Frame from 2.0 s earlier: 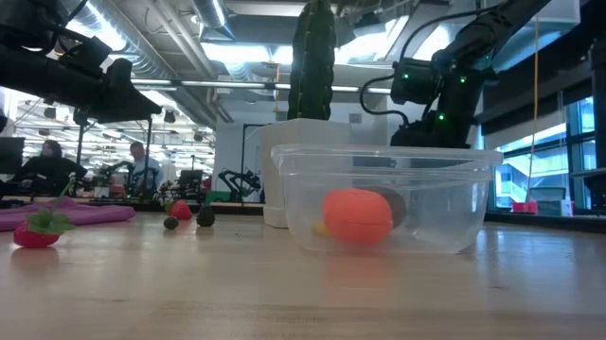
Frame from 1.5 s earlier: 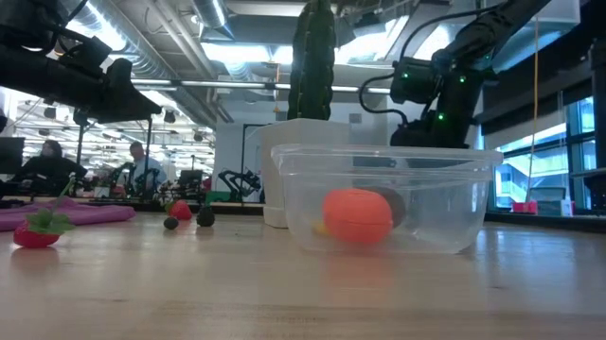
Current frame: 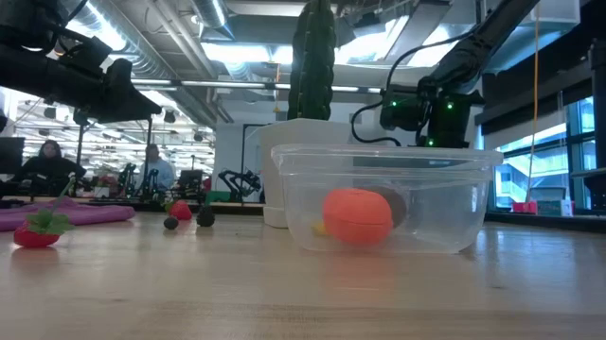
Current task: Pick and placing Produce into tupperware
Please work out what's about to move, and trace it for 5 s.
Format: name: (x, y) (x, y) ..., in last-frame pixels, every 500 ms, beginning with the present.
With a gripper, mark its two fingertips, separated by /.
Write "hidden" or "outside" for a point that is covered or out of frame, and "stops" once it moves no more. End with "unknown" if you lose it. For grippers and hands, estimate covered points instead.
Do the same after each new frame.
robot's right gripper: (416, 226)/(433, 226) (420, 223)/(429, 224) (395, 114)/(398, 120) (392, 76)/(393, 80) (398, 78)/(399, 85) (410, 94)/(407, 115) (384, 88)/(381, 105) (376, 98)/(375, 111) (398, 134)/(397, 144) (416, 177)/(414, 181) (414, 176)/(413, 179)

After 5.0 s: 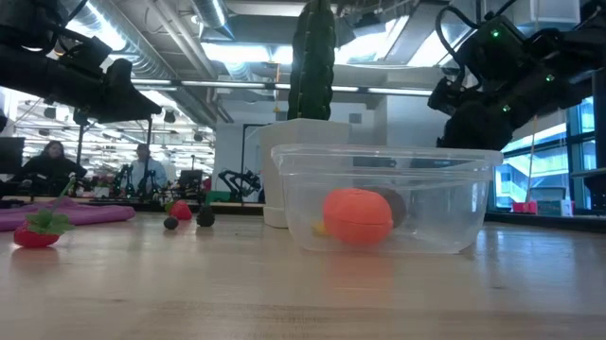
brown kiwi: (381, 209) (381, 209) (381, 209) (381, 209) (381, 209) (374, 209) (368, 209) (368, 209) (368, 209) (365, 209) (346, 208)
small yellow fruit: (321, 228) (321, 228) (321, 228) (321, 228) (321, 228) (316, 228) (311, 229) (311, 229) (311, 229) (309, 229) (304, 230)
robot's right gripper: (414, 176)/(413, 179) (412, 173)/(410, 177) (421, 184)/(418, 187) (409, 190)/(407, 191) (403, 204)/(399, 205) (384, 224)/(379, 222) (388, 234)/(385, 231) (392, 240)/(390, 236) (392, 232)/(391, 230) (390, 135)/(390, 139) (360, 104)/(360, 111)

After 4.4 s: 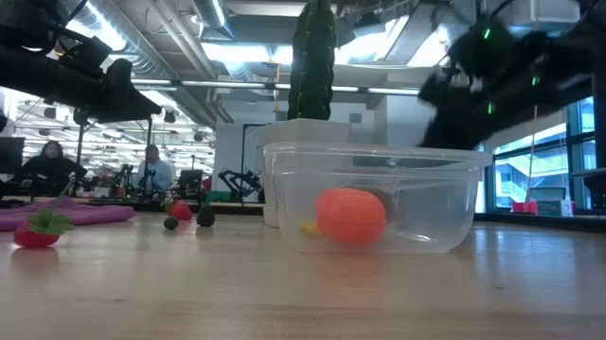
brown kiwi: (368, 209) (350, 208) (331, 207) (319, 207) (315, 207) stops
small yellow fruit: (311, 229) (305, 230) (300, 231) stops
robot's right gripper: (396, 165)/(396, 167) (368, 94)/(366, 100) (362, 173)/(364, 179) (352, 187)/(358, 195) (354, 136)/(356, 153) (442, 103)/(425, 111) (462, 154)/(441, 154) (461, 192)/(437, 187) (450, 202)/(429, 196) (422, 227)/(404, 221) (409, 235)/(392, 228)

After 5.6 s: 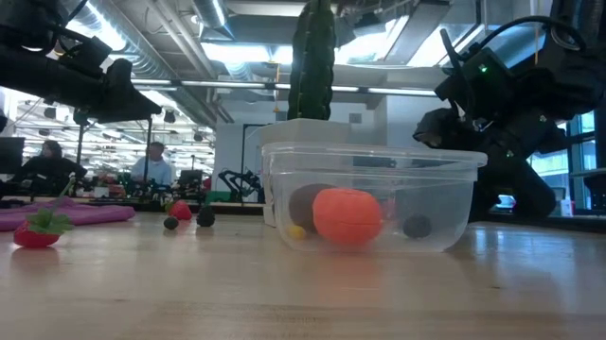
robot's left gripper: (151, 117)/(160, 112) (151, 117)/(160, 112) (151, 117)/(160, 112) (151, 117)/(160, 112) (151, 117)/(160, 112) (151, 117)/(160, 112) (151, 117)/(160, 112) (153, 116)/(162, 110) (165, 107)/(170, 93) (167, 101)/(159, 69) (171, 104)/(155, 78)
robot's right gripper: (407, 236)/(399, 233) (404, 234)/(401, 233) (408, 232)/(405, 231) (414, 157)/(412, 158) (393, 134)/(390, 136) (368, 181)/(365, 182) (369, 182)/(364, 186) (342, 102)/(340, 116) (402, 9)/(393, 35) (416, 41)/(408, 61) (409, 55)/(405, 71)

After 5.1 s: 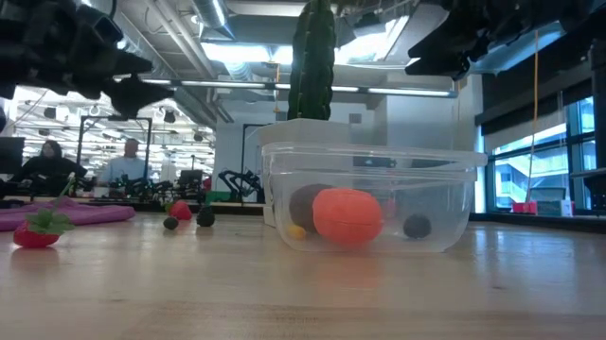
clear plastic container: (373, 197) (373, 197) (373, 197) (373, 197) (373, 197) (373, 197) (373, 197) (373, 197) (373, 197) (373, 197) (389, 198)
brown kiwi: (312, 208) (312, 208) (312, 208) (312, 208) (312, 208) (312, 208) (312, 208) (312, 208) (312, 208) (312, 208) (329, 208)
small yellow fruit: (296, 231) (296, 231) (296, 231) (296, 231) (296, 231) (296, 231) (296, 231) (296, 231) (296, 231) (296, 231) (312, 232)
blackberry: (417, 227) (417, 227) (417, 227) (417, 227) (417, 227) (417, 227) (417, 227) (417, 227) (417, 227) (417, 227) (430, 227)
small dark blueberry: (170, 223) (170, 223) (170, 223) (170, 223) (170, 223) (170, 223) (170, 223) (170, 223) (171, 223) (185, 210) (244, 168)
robot's left gripper: (173, 93)/(153, 69) (184, 106)/(159, 84) (190, 132)/(165, 117) (197, 155)/(172, 145) (199, 180)/(175, 173) (195, 201)/(173, 198) (187, 227)/(164, 227) (188, 229)/(170, 230) (185, 230)/(175, 231) (183, 228)/(180, 228) (272, 161)/(270, 159)

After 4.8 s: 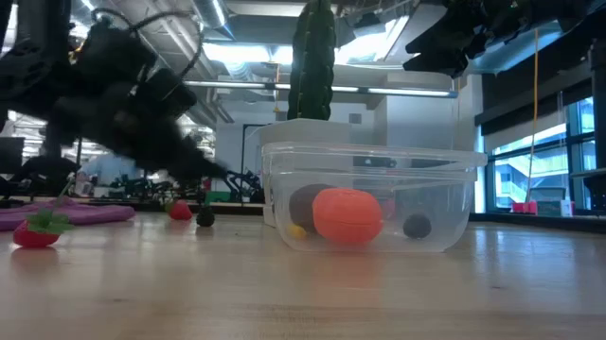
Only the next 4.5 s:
clear plastic container: (373, 197) (414, 198) (422, 198) stops
orange toy fruit: (347, 216) (369, 216) stops
brown kiwi: (312, 208) (353, 209) stops
small yellow fruit: (296, 231) (334, 233) stops
blackberry: (417, 227) (449, 228) (455, 229) stops
small dark blueberry: (221, 173) (279, 160) (296, 135) hidden hidden (331, 218) stops
robot's left gripper: (231, 176)/(229, 174) (298, 161)/(296, 160) (301, 138)/(300, 137) (317, 108)/(316, 107) (355, 146)/(353, 146) (357, 148)/(352, 146) (299, 120)/(288, 107) (216, 29)/outside (121, 14)/outside (101, 63)/outside
robot's right gripper: (406, 51)/(403, 67) (407, 54)/(403, 69) (407, 54)/(403, 68) (407, 54)/(403, 68) (411, 54)/(405, 69) (413, 57)/(407, 73) (413, 57)/(406, 72) (410, 52)/(405, 70) (405, 38)/(401, 60) (405, 38)/(401, 60)

